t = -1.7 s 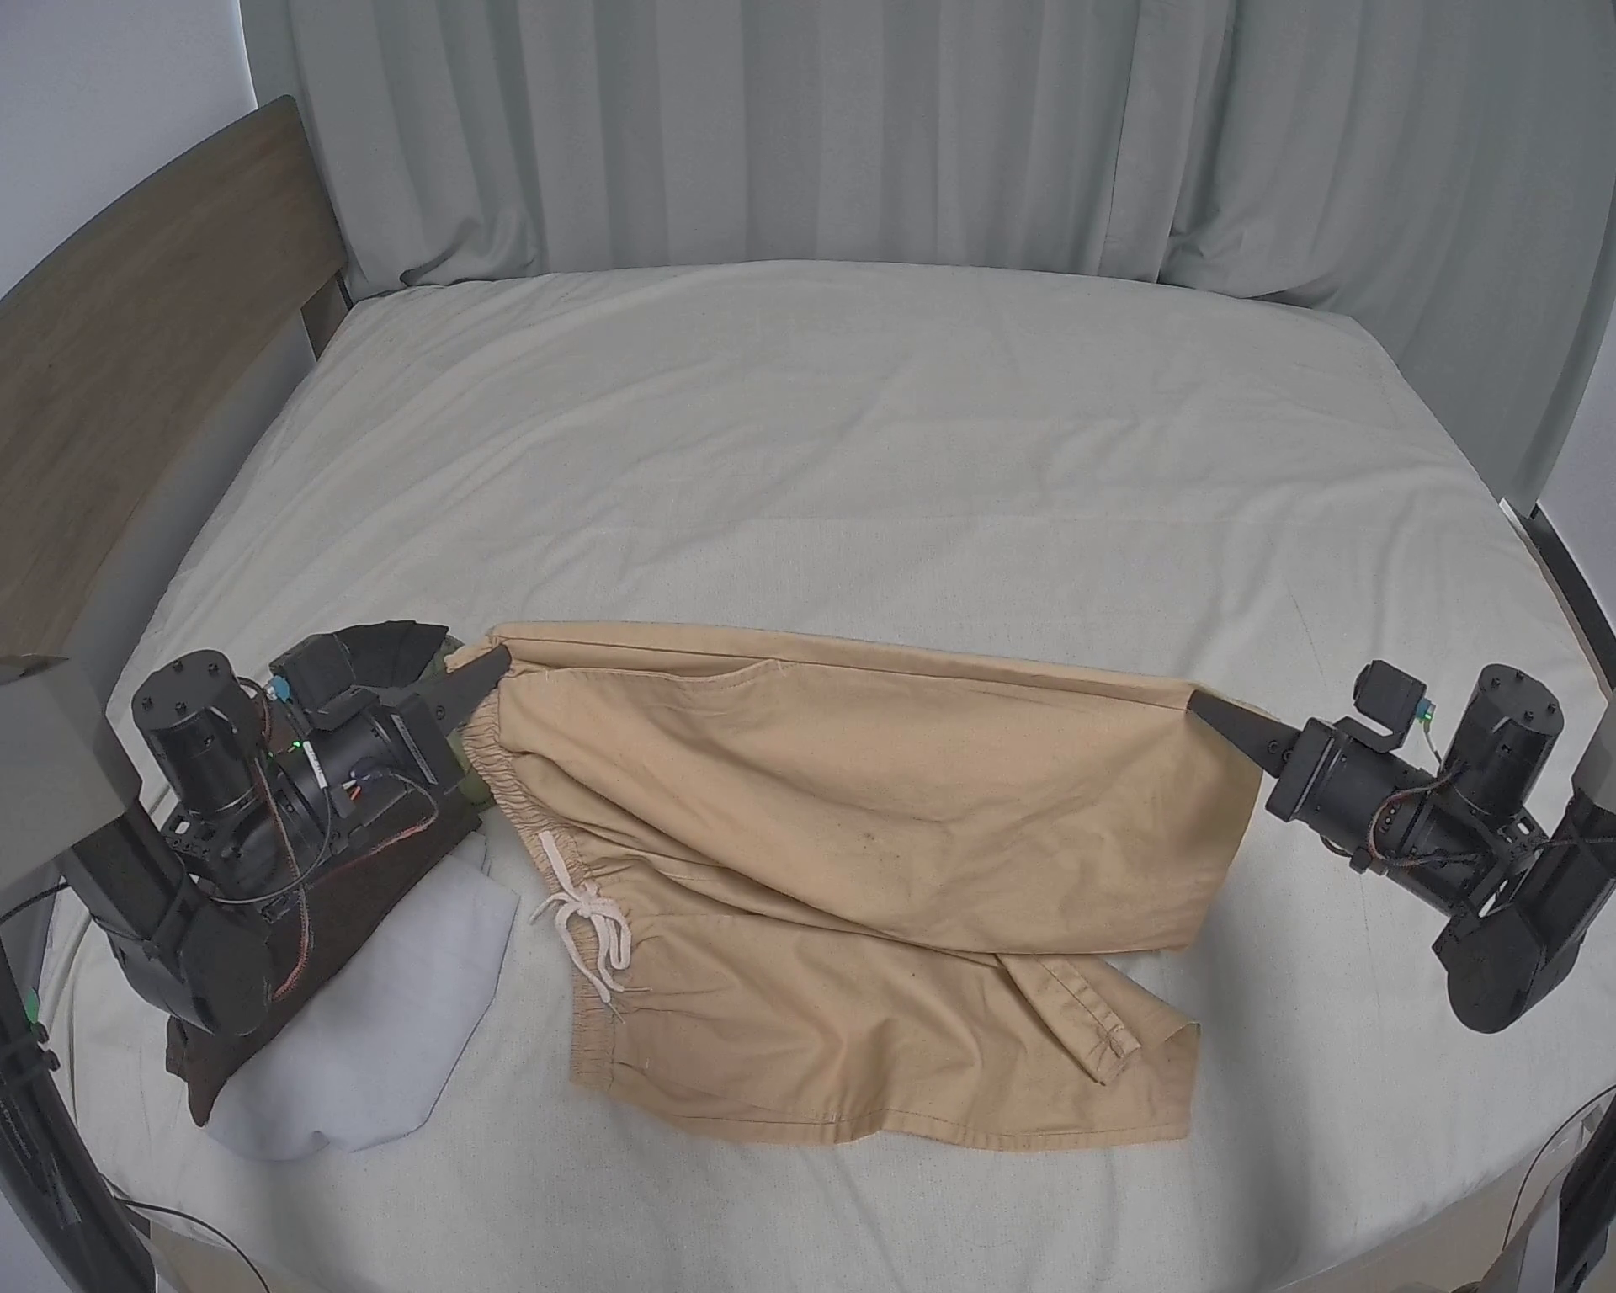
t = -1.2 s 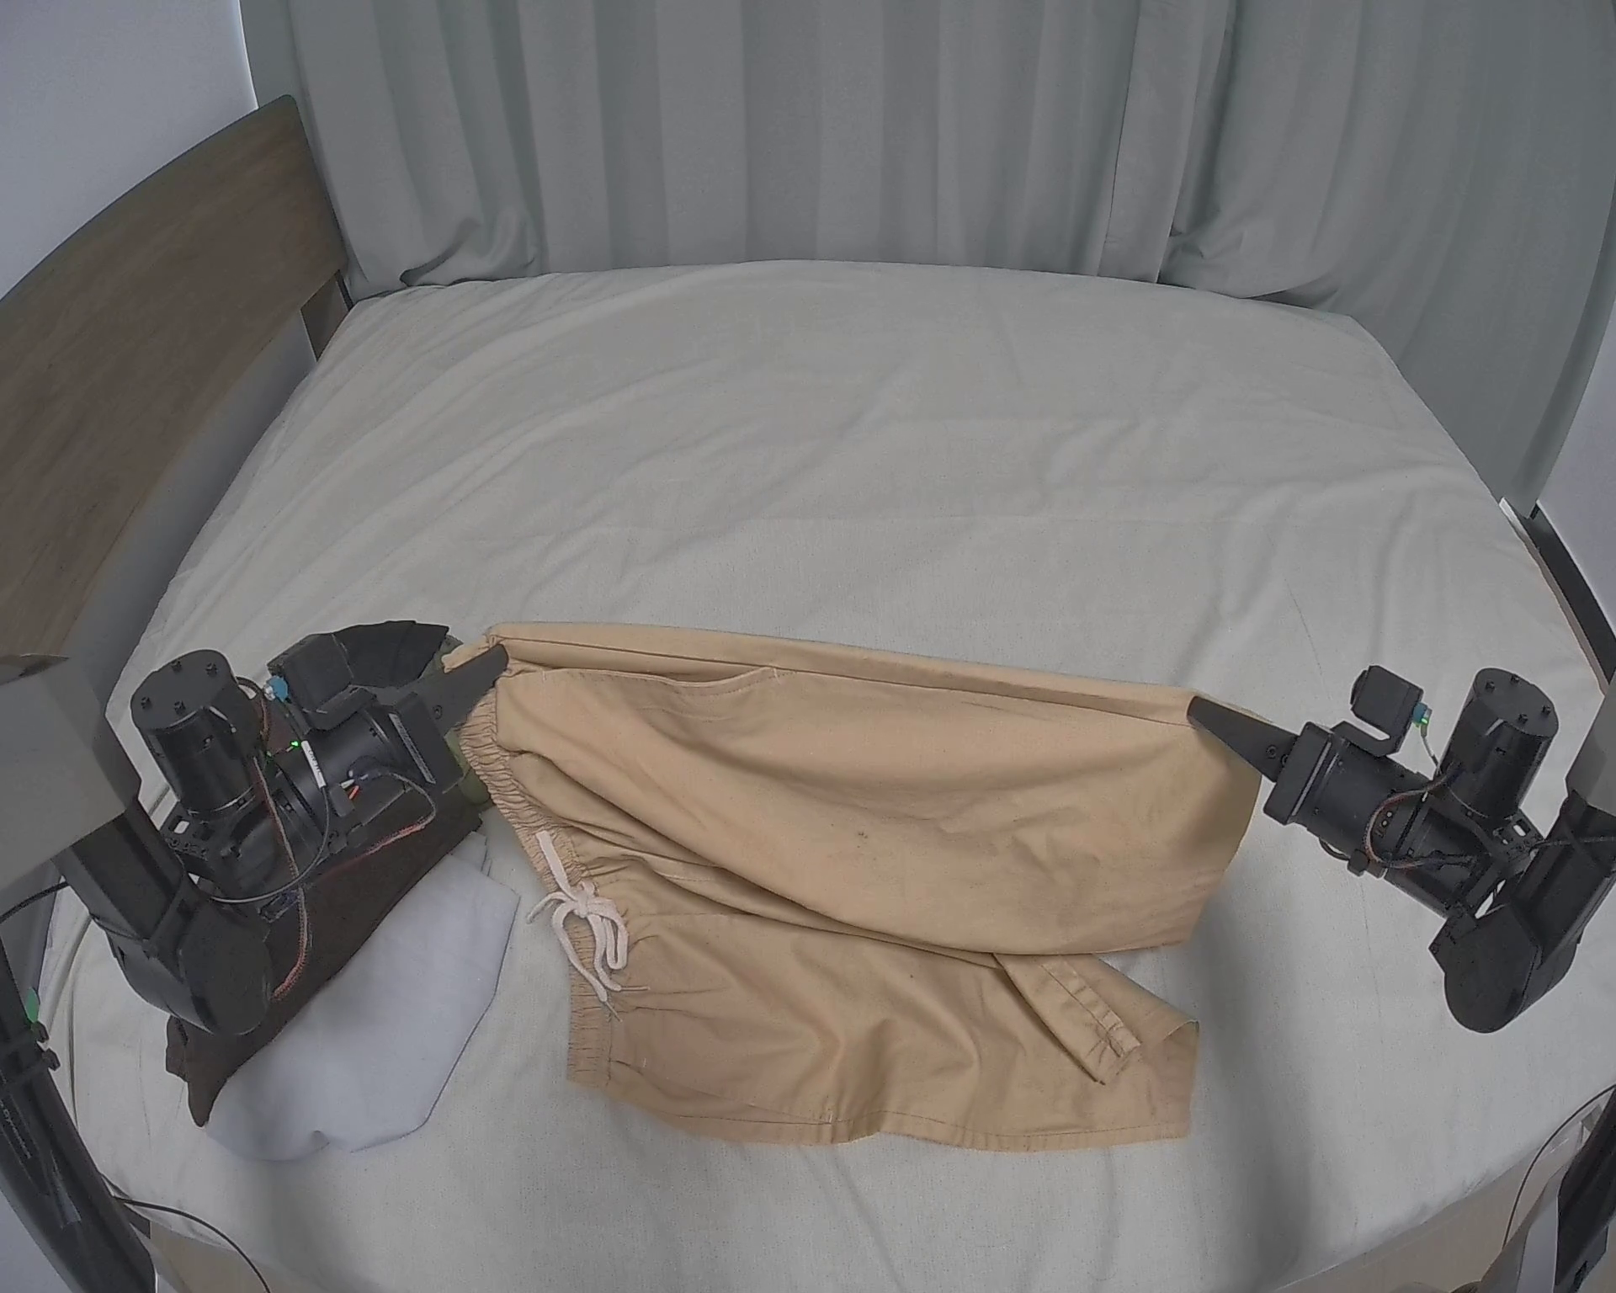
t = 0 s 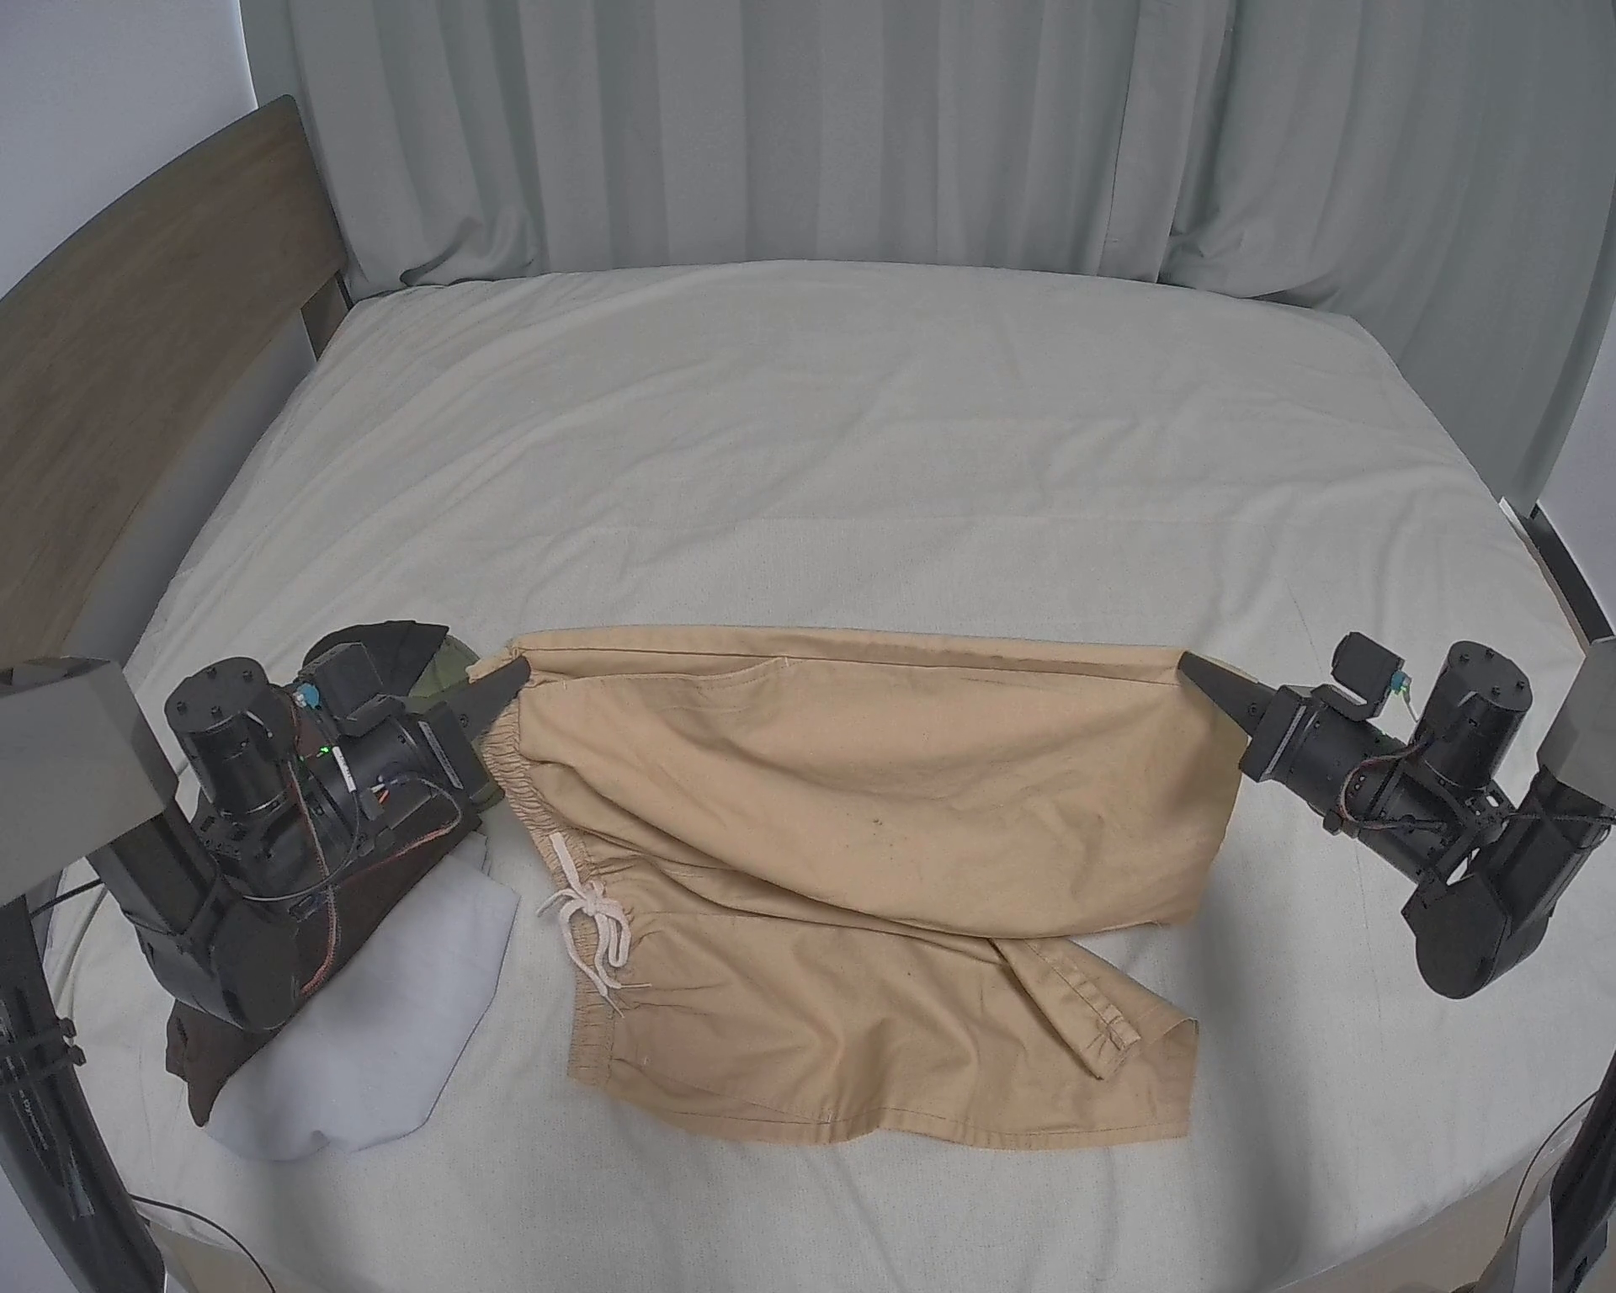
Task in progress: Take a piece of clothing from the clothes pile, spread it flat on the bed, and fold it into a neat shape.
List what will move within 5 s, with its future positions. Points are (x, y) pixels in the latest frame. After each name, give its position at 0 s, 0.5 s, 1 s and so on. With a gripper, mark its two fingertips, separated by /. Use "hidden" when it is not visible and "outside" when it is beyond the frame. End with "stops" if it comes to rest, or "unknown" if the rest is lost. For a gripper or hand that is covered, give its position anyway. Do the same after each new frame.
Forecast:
robot's left gripper: (519, 669)/(524, 669) (554, 642)/(559, 642) (575, 635)/(580, 634) (578, 631)/(583, 630) (581, 630)/(586, 629) (582, 634)/(586, 633) (554, 652)/(624, 624) (552, 696)/(625, 665) (498, 768)/(573, 742) (449, 750)/(516, 761) (450, 769)/(528, 843)
robot's right gripper: (1187, 656)/(1190, 657) (1181, 635)/(1184, 636) (1167, 603)/(1170, 604) (1139, 587)/(1141, 587) (1126, 573)/(1129, 574) (1122, 568)/(1124, 568) (1103, 541)/(1155, 549) (1112, 602)/(1170, 610) (1120, 661)/(1183, 661) (1128, 695)/(1189, 679) (1131, 753)/(1189, 730)

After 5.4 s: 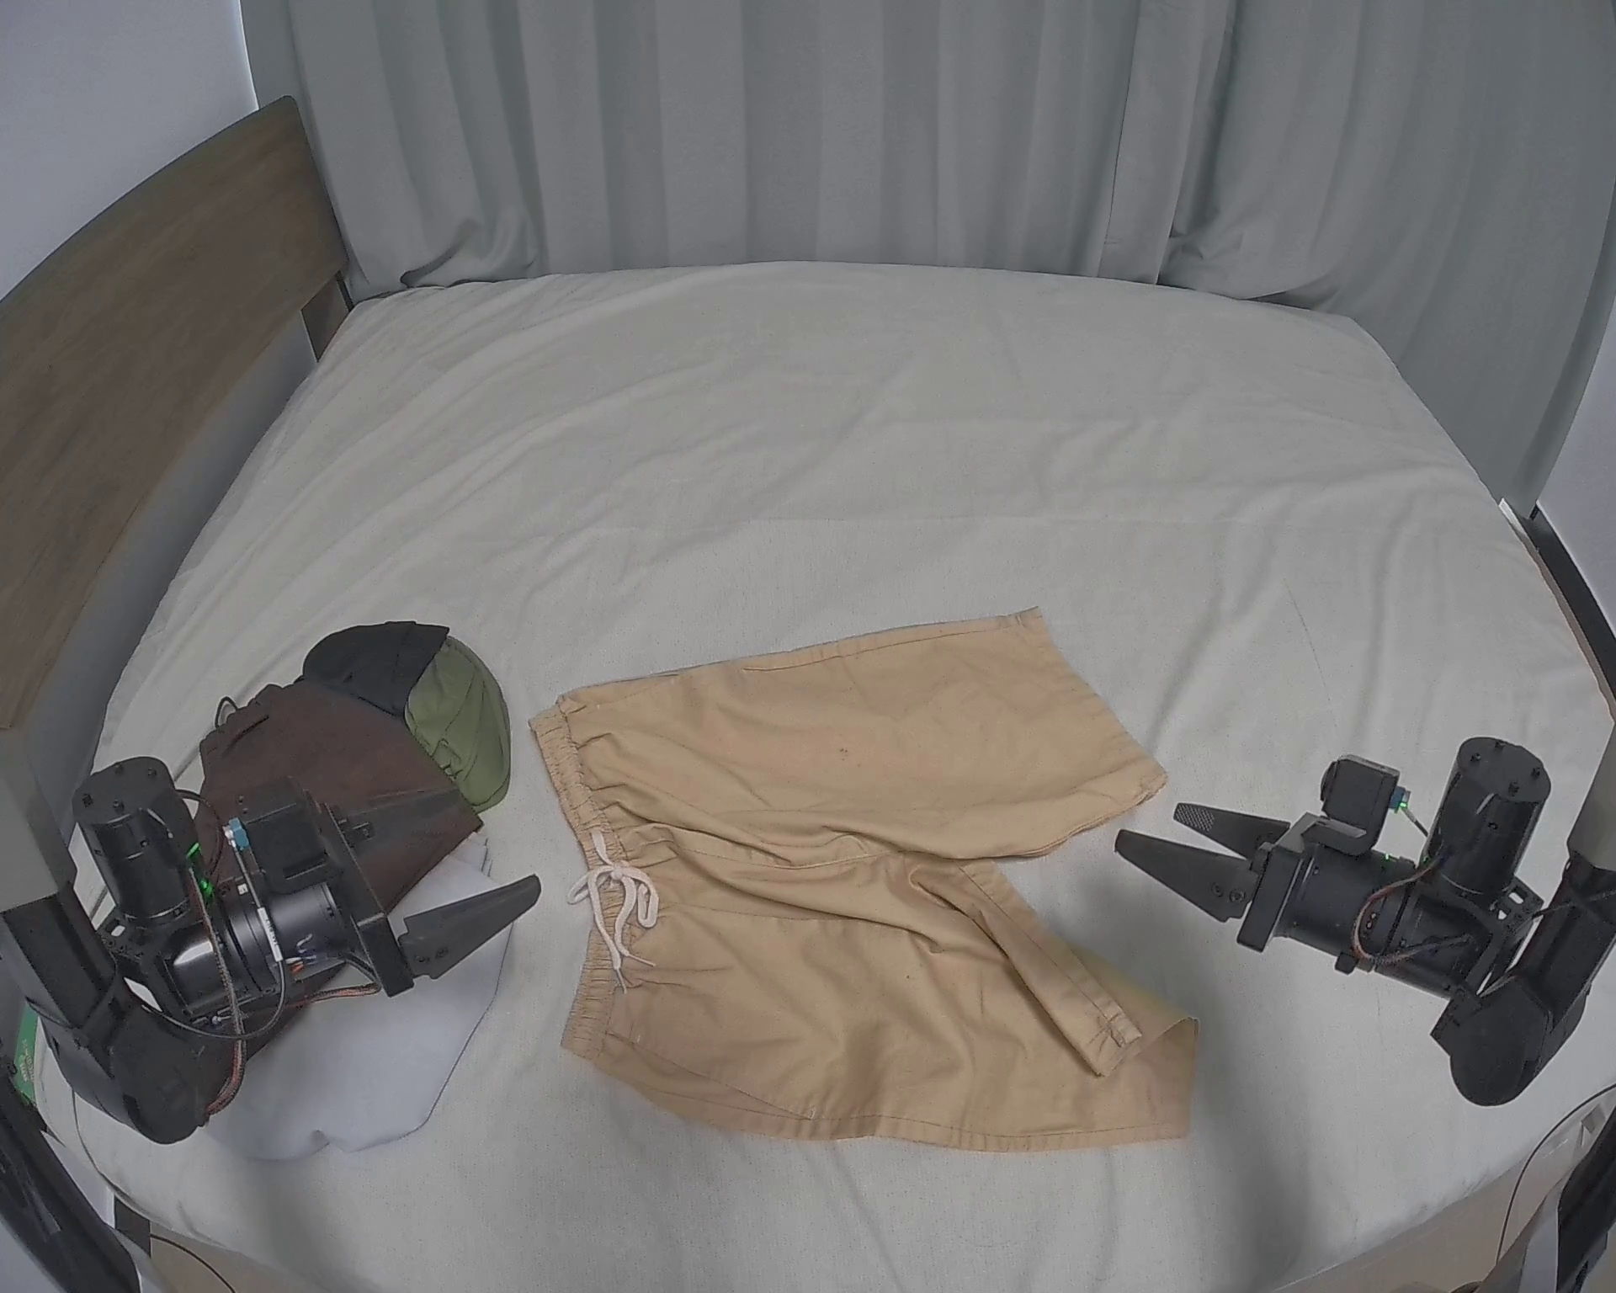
robot's right gripper: (1123, 834)/(1180, 806) (1099, 946)/(1162, 922) (1092, 1008)/(1160, 978) (1085, 1028)/(1153, 999) (1067, 1053)/(1135, 1022) (1050, 1056)/(1121, 1027) (1087, 1027)/(1092, 1025) (1129, 947)/(1133, 946) (1151, 881)/(1156, 880) (1167, 852)/(1172, 852) (1163, 835)/(1167, 835)

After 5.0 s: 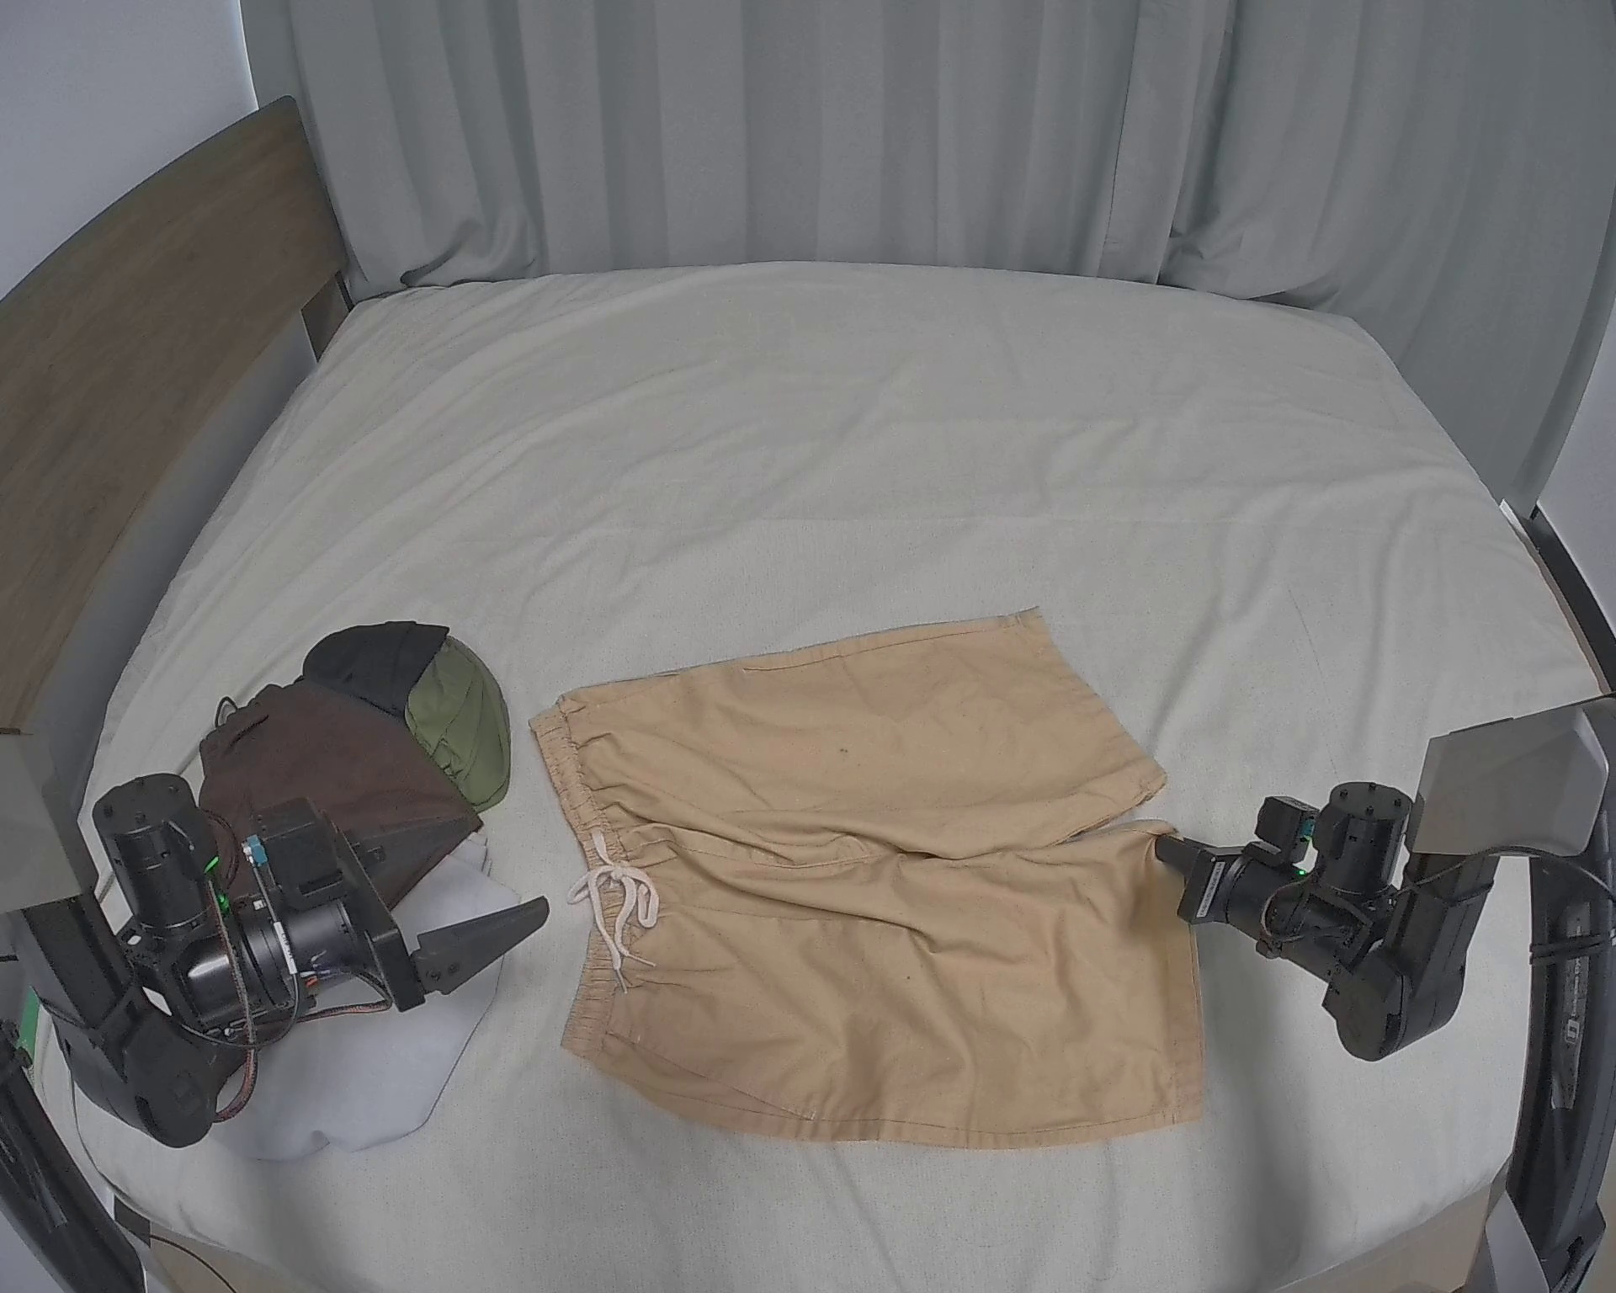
robot's left gripper: (469, 826)/(543, 908) (469, 826)/(543, 909) (470, 831)/(544, 913) (473, 844)/(546, 924) (475, 852)/(548, 932) (482, 873)/(554, 948) (490, 903)/(561, 971) (502, 937)/(572, 999) (506, 960)/(577, 1016) (522, 994)/(592, 1026) (538, 1017)/(609, 1034)
robot's right gripper: (1163, 835)/(1167, 835) (1165, 832)/(1170, 832) (1127, 820)/(1205, 815) (1103, 849)/(1178, 829) (1074, 908)/(1149, 873) stops

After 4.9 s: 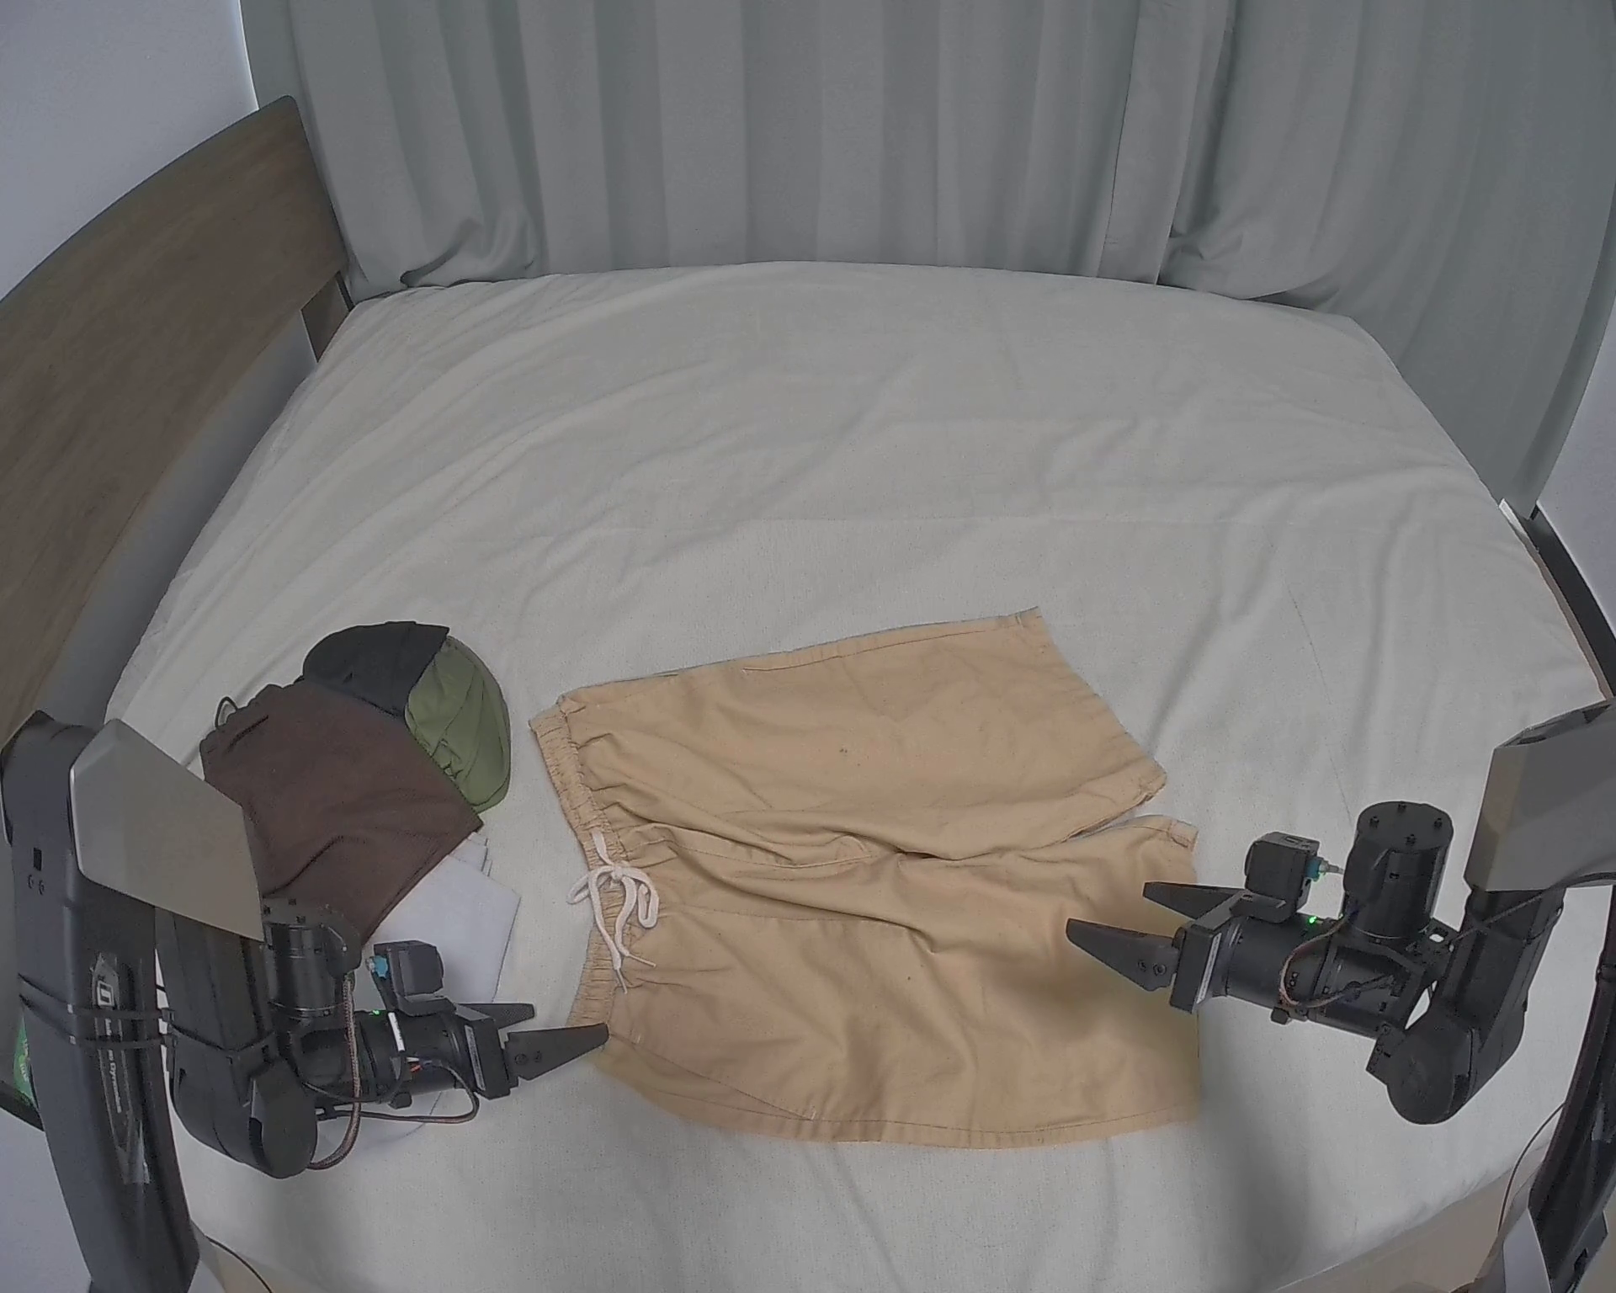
robot's left gripper: (534, 1012)/(605, 1035) (550, 1021)/(623, 1028) (573, 1034)/(646, 1033) (581, 1032)/(639, 1031) (606, 1032)/(612, 1032) stops
robot's right gripper: (1072, 920)/(1147, 884) (1072, 921)/(1147, 884) (1071, 921)/(1147, 885) (1070, 924)/(1146, 887) (1070, 925)/(1145, 889) (1071, 932)/(1146, 895) (1079, 949)/(1155, 909) (1105, 999)/(1178, 961) (1129, 1063)/(1199, 1028) (1133, 1088)/(1202, 1057) (1127, 1110)/(1188, 1081)

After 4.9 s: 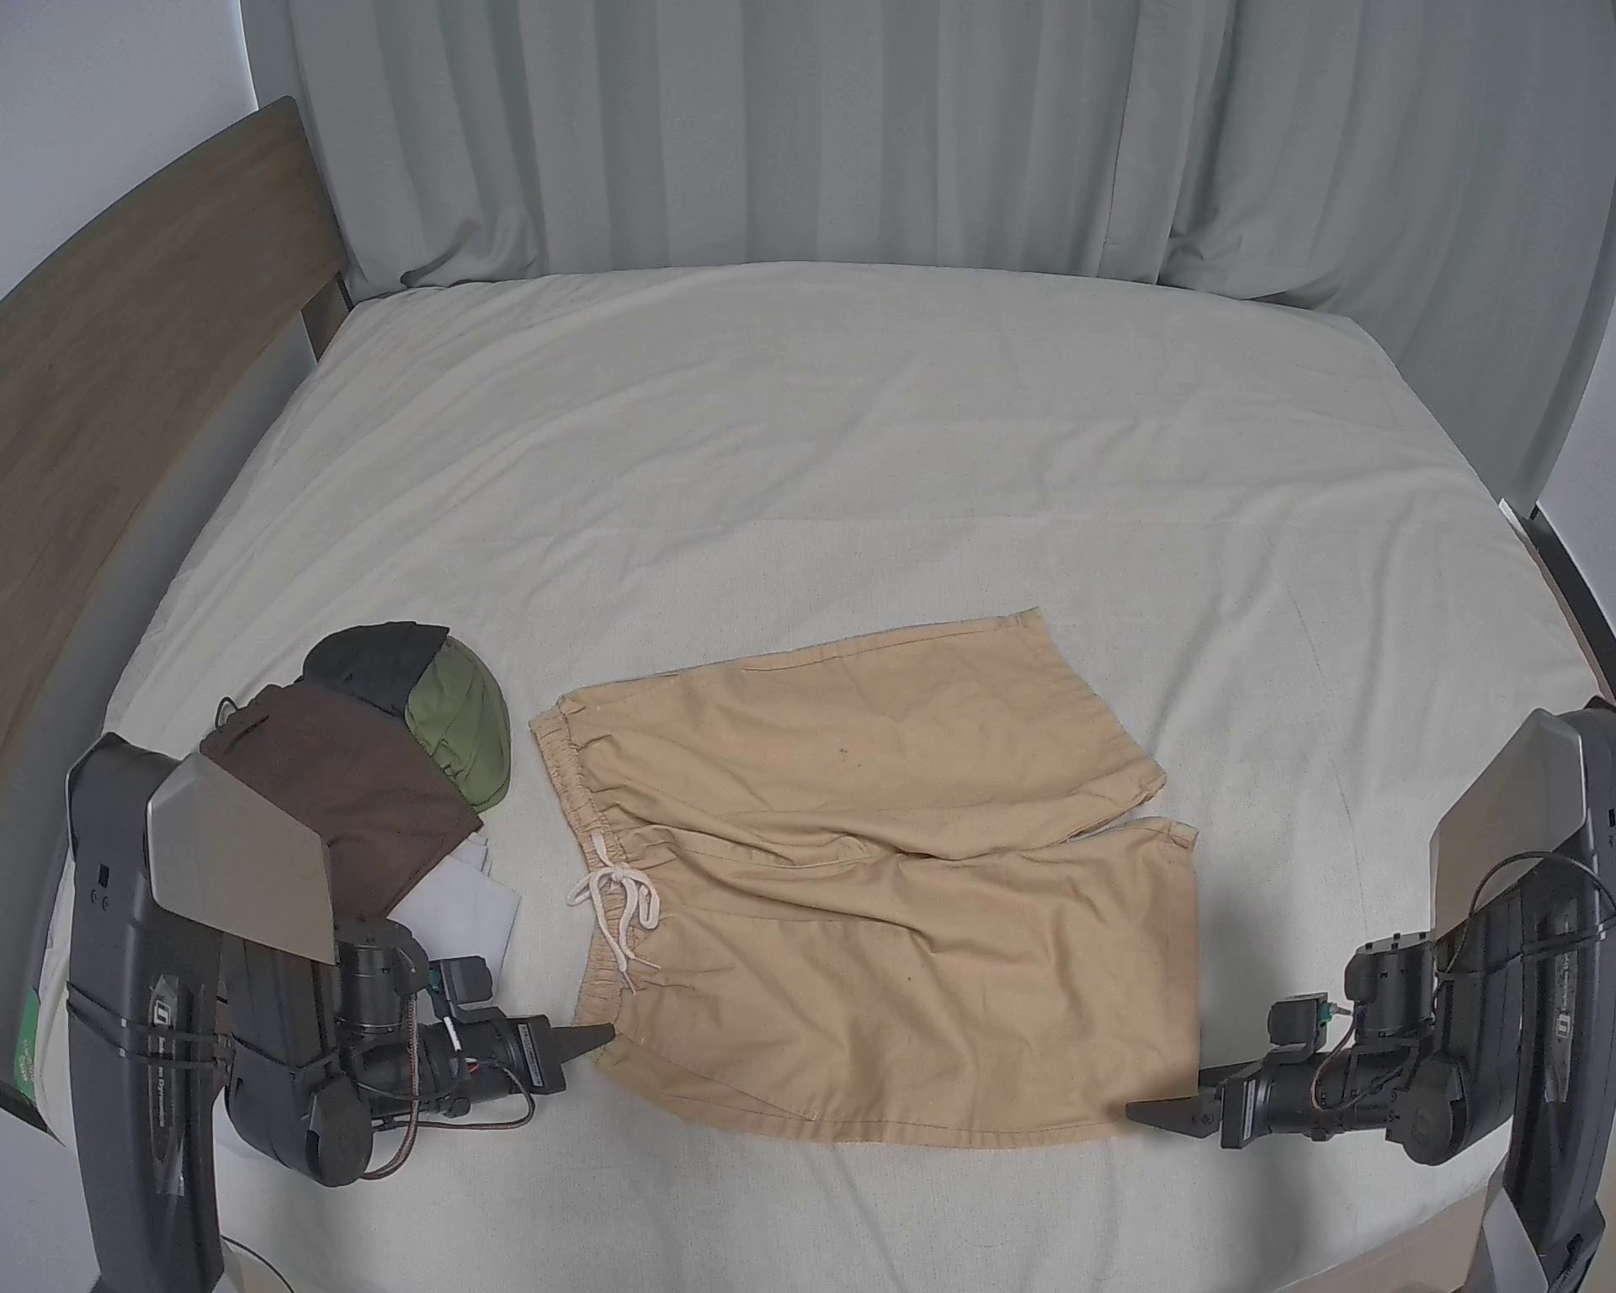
robot's left gripper: (606, 1035)/(612, 1035) (606, 1035)/(612, 1035) (606, 1035)/(612, 1035) (606, 1035)/(612, 1035) (605, 1036)/(611, 1035) (604, 1035)/(610, 1035) (605, 1036)/(611, 1036) (606, 1036)/(612, 1036) (605, 1037)/(611, 1037) (602, 1042)/(608, 1042) (575, 1071)/(580, 1073)
robot's right gripper: (1130, 1106)/(1193, 1076) (1128, 1117)/(1183, 1089) (1158, 1099)/(1161, 1098) (1158, 1095)/(1161, 1093) (1159, 1086)/(1163, 1084) (1135, 1094)/(1189, 1065) (1132, 1085)/(1189, 1056) (1133, 1089)/(1189, 1060) (1144, 1109)/(1182, 1088) (1163, 1095)/(1166, 1093) (1166, 1106)/(1170, 1104)

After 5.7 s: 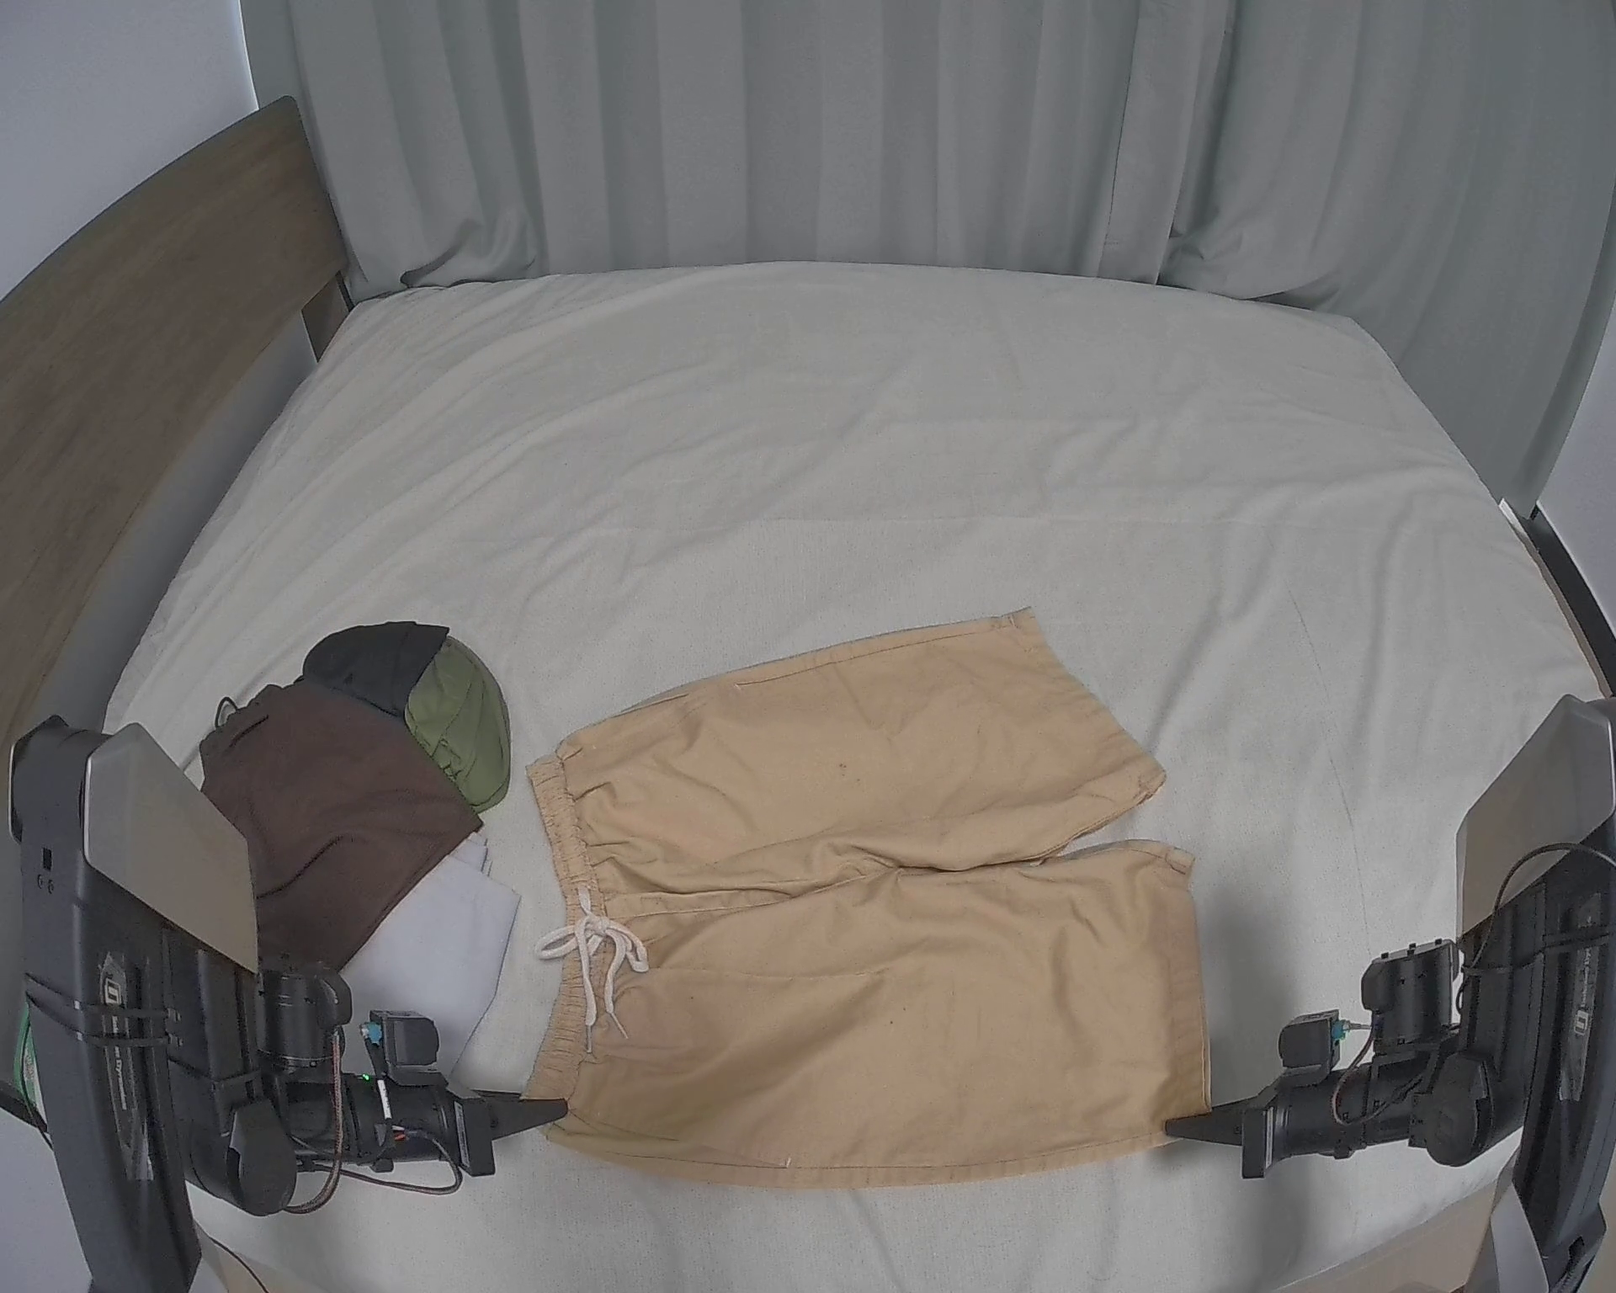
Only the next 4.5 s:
tan drawstring shorts: (871, 912) (869, 927) (869, 917) (866, 912) (862, 903) (856, 893) (850, 880) (846, 866) (845, 858) (843, 851)
robot's left gripper: (558, 1109)/(564, 1112) (552, 1135)/(558, 1138) (558, 1102)/(564, 1104) (565, 1066)/(570, 1068) (568, 1044)/(573, 1046) (567, 1033)/(572, 1035) (563, 1015)/(568, 1016) (558, 989)/(564, 990) (554, 972)/(560, 972) (548, 955)/(553, 955)
robot's right gripper: (1170, 1123)/(1173, 1120) (1175, 1120)/(1178, 1117) (1174, 1066)/(1177, 1063) (1171, 1048)/(1174, 1045) (1167, 1007)/(1170, 1004) (1170, 976)/(1172, 974) (1172, 943)/(1175, 942) (1180, 898)/(1182, 897) (1184, 869)/(1187, 869) (1173, 839)/(1175, 838)

